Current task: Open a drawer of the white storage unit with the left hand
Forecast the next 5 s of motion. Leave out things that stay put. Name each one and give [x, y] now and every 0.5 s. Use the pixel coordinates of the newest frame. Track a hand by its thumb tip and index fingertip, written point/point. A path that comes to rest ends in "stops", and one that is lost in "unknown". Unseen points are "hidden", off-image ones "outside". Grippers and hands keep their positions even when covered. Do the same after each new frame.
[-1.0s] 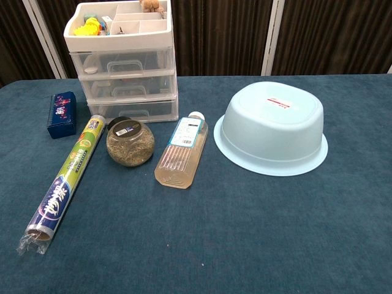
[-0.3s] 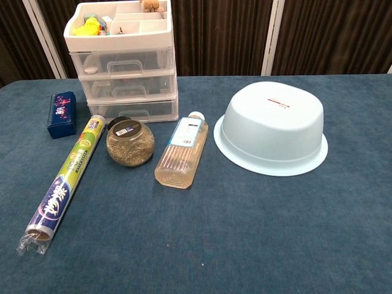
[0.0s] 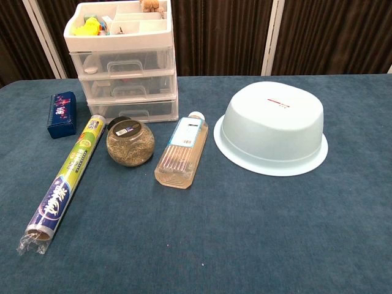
white storage unit: [126, 61] [126, 61] [126, 61] [126, 61] [130, 62] [134, 63] stops
clear plastic drawer: [124, 56] [124, 56] [124, 56] [124, 56] [129, 56] [134, 59] [133, 60] [133, 60] [133, 60] [135, 64] [146, 75]
roll of cling film: [67, 178] [67, 178] [67, 178] [67, 178] [65, 182] [62, 189] [62, 189] [62, 189] [62, 189] [62, 189] [59, 201]
left robot hand: outside [92, 80]/[100, 62] [130, 85]/[132, 70] [138, 80]/[138, 67] [148, 82]/[147, 71] [143, 83]/[153, 79] [125, 80]/[143, 77] [111, 56]/[131, 50] [101, 51]/[119, 50] [104, 64]/[121, 67] [121, 80]/[139, 85]

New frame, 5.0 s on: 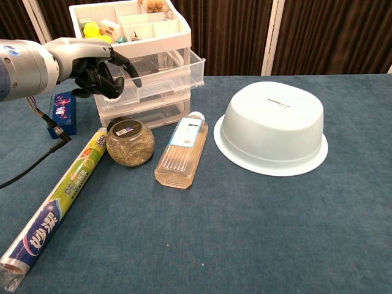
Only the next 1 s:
left robot hand: [121, 80]/[139, 85] [121, 81]/[144, 79] [77, 119]/[96, 47]

